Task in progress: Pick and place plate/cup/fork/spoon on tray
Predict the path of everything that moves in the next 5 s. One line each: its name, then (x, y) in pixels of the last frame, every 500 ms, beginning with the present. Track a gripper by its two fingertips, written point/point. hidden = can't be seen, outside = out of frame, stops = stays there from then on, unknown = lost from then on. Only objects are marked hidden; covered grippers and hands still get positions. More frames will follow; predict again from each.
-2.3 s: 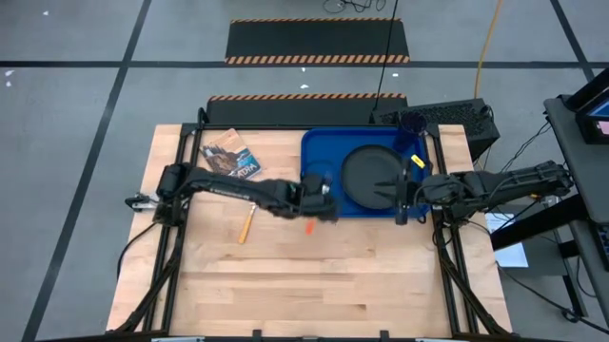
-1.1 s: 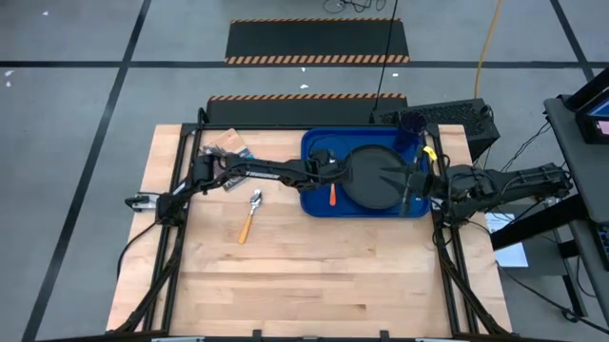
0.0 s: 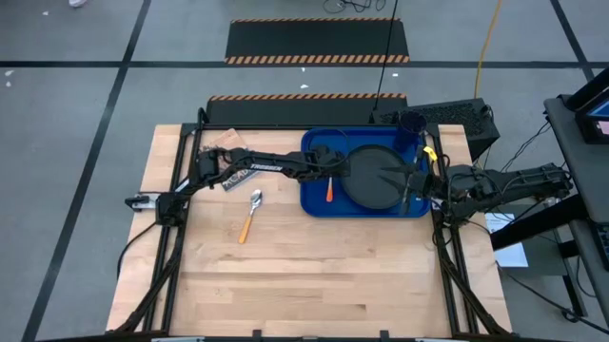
left gripper: (328, 170)/(332, 170) (325, 171)/(336, 171) (323, 178)/(334, 178) (323, 186)/(334, 186) (323, 189)/(335, 189) (326, 190)/(336, 190) (324, 191)/(335, 191) (312, 202)/(323, 203) (284, 227)/(295, 232) (265, 235)/(276, 241) (249, 228)/(261, 234)
right gripper: (380, 168)/(378, 176) (380, 168)/(378, 176) (380, 168)/(379, 176) (380, 168)/(379, 176) (380, 169)/(379, 177) (381, 169)/(379, 178) (380, 169)/(379, 178) (379, 174)/(378, 181) (377, 187)/(377, 191) (373, 195)/(373, 198) (371, 198)/(371, 201)

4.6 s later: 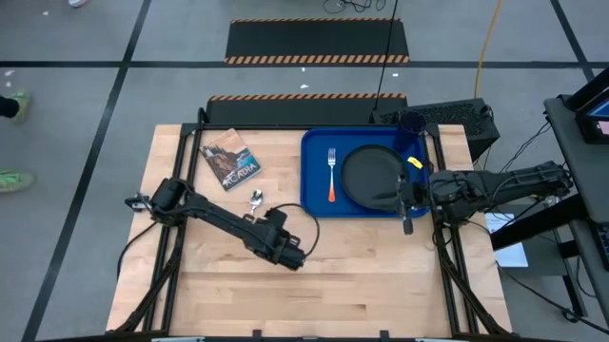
spoon with yellow-orange handle: (250, 217) (250, 217) (250, 217) (250, 217) (250, 217) (252, 217) (252, 218) (254, 217) (263, 219) (284, 202) (310, 180)
left gripper: (263, 235)/(274, 240) (247, 228)/(259, 233) (245, 221)/(257, 226) (243, 219)/(256, 224) (243, 218)/(255, 222) (250, 215)/(255, 217) (250, 215)/(254, 216) (252, 215)/(256, 216) (263, 217)/(266, 218) (284, 200)/(288, 202) (309, 178)/(313, 180)
right gripper: (372, 196)/(372, 199) (370, 198)/(370, 201) (367, 194)/(367, 201) (366, 194)/(366, 202) (366, 194)/(366, 202) (366, 196)/(366, 203) (367, 197)/(367, 204) (368, 197)/(368, 205) (368, 197)/(368, 205) (374, 197)/(375, 205) (385, 189)/(385, 196)

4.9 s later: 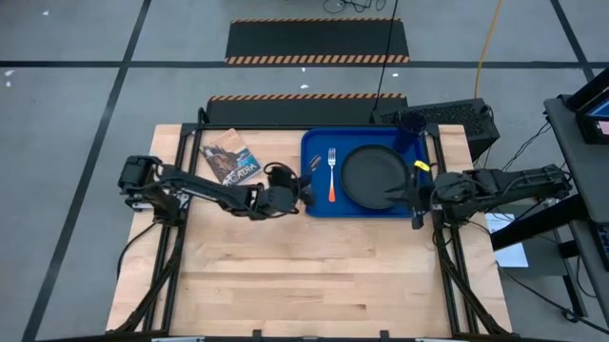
spoon with yellow-orange handle: (308, 181) (321, 174) (321, 166) (318, 167) (319, 172) (320, 178) (318, 177) stops
left gripper: (307, 179)/(311, 181) (319, 173)/(323, 174) (319, 165)/(323, 166) (316, 166)/(320, 167) (317, 171)/(321, 172) (318, 176)/(323, 177) (315, 175)/(322, 176) (312, 174)/(322, 175) (312, 170)/(320, 175) (312, 168)/(317, 177) (313, 167)/(315, 178)
right gripper: (383, 191)/(384, 199) (393, 174)/(392, 182) (393, 173)/(392, 181) (394, 173)/(393, 181) (394, 173)/(393, 181) (394, 172)/(394, 181) (394, 172)/(394, 181) (395, 173)/(395, 181) (392, 176)/(391, 185) (384, 182)/(383, 190) (373, 184)/(372, 192)

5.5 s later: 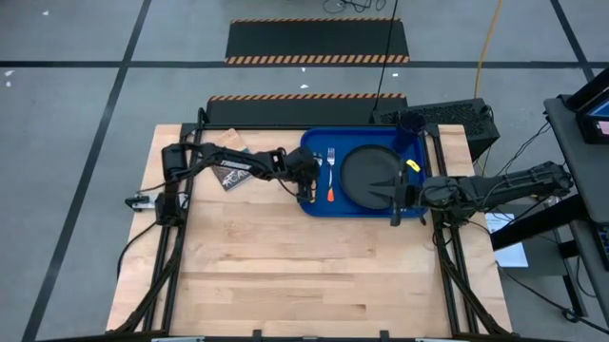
left gripper: (314, 169)/(313, 181) (313, 171)/(312, 181) (310, 169)/(311, 176) (311, 170)/(311, 177) (311, 171)/(311, 177) (312, 171)/(312, 178) (314, 169)/(314, 175) (313, 186)/(313, 189) (298, 190)/(298, 192) (283, 179)/(283, 181) (279, 172)/(279, 174)
right gripper: (368, 184)/(367, 192) (367, 184)/(367, 192) (367, 184)/(367, 192) (367, 184)/(367, 192) (367, 184)/(367, 192) (367, 184)/(367, 192) (368, 184)/(367, 192) (373, 188)/(372, 192) (373, 193)/(373, 195) (372, 195)/(372, 196) (373, 200)/(373, 202)

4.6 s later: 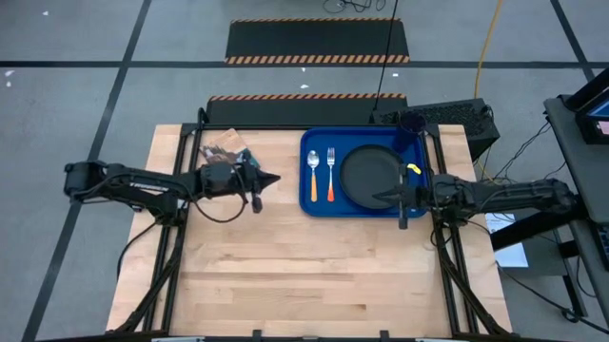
left gripper: (281, 177)/(281, 179) (279, 171)/(279, 173) (279, 171)/(279, 173) (280, 173)/(280, 175) (279, 178)/(279, 180) (271, 182)/(271, 184) (264, 189)/(264, 191) (256, 199)/(256, 200) (248, 204)/(248, 206) (242, 207)/(242, 209) (239, 204)/(239, 206)
right gripper: (372, 195)/(372, 197) (374, 201)/(374, 203) (376, 207)/(376, 209) (379, 210)/(379, 212) stops

